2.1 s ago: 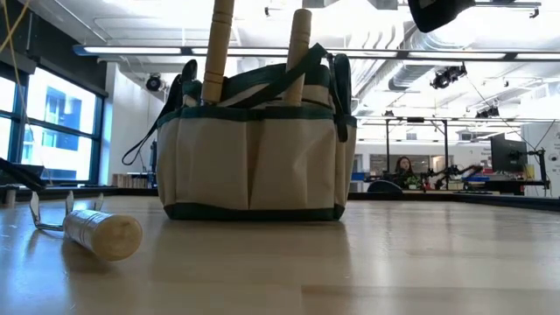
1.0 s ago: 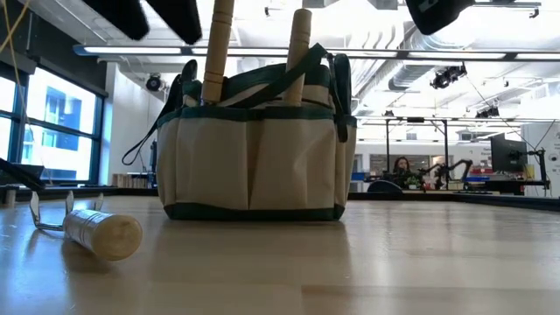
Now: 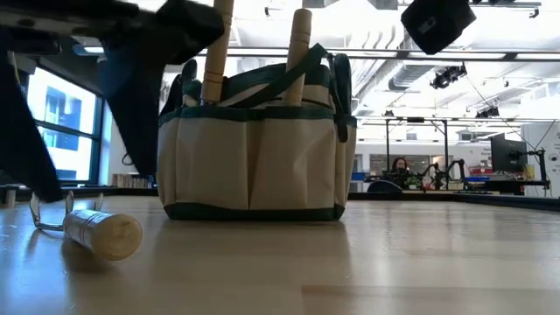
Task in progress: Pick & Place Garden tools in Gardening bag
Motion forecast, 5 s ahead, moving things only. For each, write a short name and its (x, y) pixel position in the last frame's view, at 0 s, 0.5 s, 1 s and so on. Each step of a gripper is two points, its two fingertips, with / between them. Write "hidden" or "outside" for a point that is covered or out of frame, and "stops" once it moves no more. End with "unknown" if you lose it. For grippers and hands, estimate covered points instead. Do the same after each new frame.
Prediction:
wooden-handled hand rake: (87, 226) (87, 226) (82, 233) (72, 130) (61, 28) hidden hidden hidden hidden hidden hidden
robot's left gripper: (151, 135)/(65, 149) (153, 168)/(67, 186) (127, 216)/(68, 232) (115, 201)/(94, 206) outside outside outside outside outside outside outside
robot's right gripper: outside outside outside outside outside outside/(347, 1) (381, 35)/(358, 45) (361, 68)/(338, 65) (360, 55)/(336, 44) (349, 47)/(322, 33) (328, 87)/(304, 73)

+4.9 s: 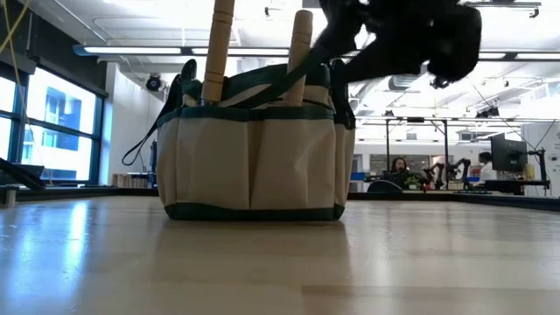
wooden-handled hand rake: hidden hidden hidden hidden hidden hidden hidden hidden hidden (203, 0) (264, 3)
beige and green gardening bag: (256, 144) (259, 144) (283, 143) (347, 132) (338, 137) (343, 145) (359, 146) (383, 147) (397, 146) (406, 145) (409, 144)
robot's right gripper: (330, 78)/(306, 64) (342, 94)/(324, 86) (359, 122)/(359, 122) (405, 124)/(405, 124) (383, 83)/(383, 83) (393, 103)/(393, 103) (427, 103)/(427, 103) (450, 112)/(450, 112) (467, 105)/(467, 105) (486, 97)/(486, 97) (487, 94)/(487, 94)

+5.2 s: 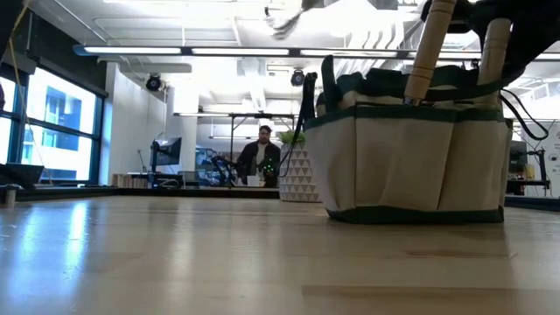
wooden-handled hand rake: (304, 5) (343, 66) (352, 77) (366, 51) (366, 38) (367, 33) (370, 33) (370, 24) (358, 13) (348, 9) (291, 9)
beige and green gardening bag: (409, 144) (409, 144) (414, 145) (411, 141) (417, 139) stops
robot's left gripper: outside (361, 32)/(361, 29) (365, 48)/(364, 44) (385, 2)/outside outside outside outside outside outside outside outside
robot's right gripper: (486, 93)/(486, 93) (486, 93)/(486, 93) (487, 94)/(487, 94) (466, 101)/(466, 101) (439, 106)/(439, 106) (425, 109)/(423, 108) (443, 105)/(425, 98) (458, 91)/(433, 80) (450, 79)/(429, 64) (442, 39)/(429, 23) outside

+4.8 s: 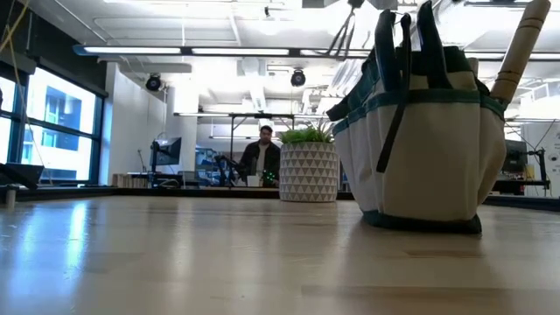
wooden-handled hand rake: (346, 12) (210, 4) (189, 7) (233, 19) (277, 30) (321, 42) (330, 59) (339, 76) (349, 87) (359, 94) (365, 105)
robot's left gripper: outside outside outside outside outside outside (345, 10)/(345, 4) (343, 35)/(343, 30) (354, 27)/(355, 22) (367, 49)/(368, 43) (376, 61)/(377, 56)
robot's right gripper: outside/(452, 2) outside outside outside outside outside outside outside outside outside outside

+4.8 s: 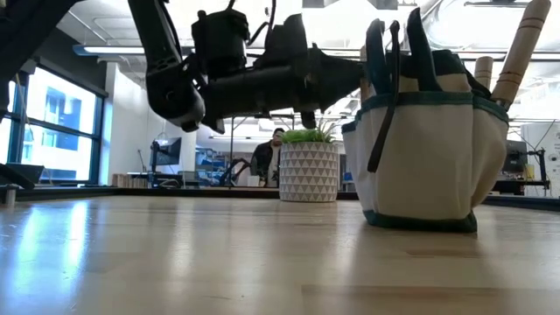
wooden-handled hand rake: (366, 98) (363, 116) (367, 107) (366, 94) (365, 107) (364, 119) (361, 128) (358, 121) (354, 125) stops
robot's left gripper: (372, 53)/(374, 48) (380, 61)/(381, 57) (378, 54)/(379, 50) (374, 42)/(374, 37) (373, 58)/(374, 53) (375, 67)/(376, 61) (372, 62)/(375, 45) (365, 38)/(370, 23) outside outside (184, 14)/(184, 14)

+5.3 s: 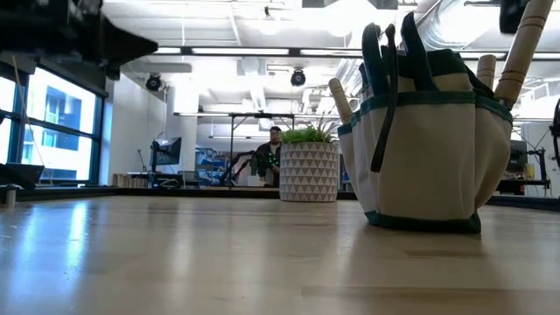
robot's left gripper: (165, 33)/(165, 33) (155, 75)/(155, 75) (152, 82)/(152, 82) (147, 76)/(147, 76) (149, 88)/(149, 88) (142, 90)/(142, 90) stops
robot's right gripper: outside outside (477, 48)/(477, 48) (441, 81)/(441, 81) stops

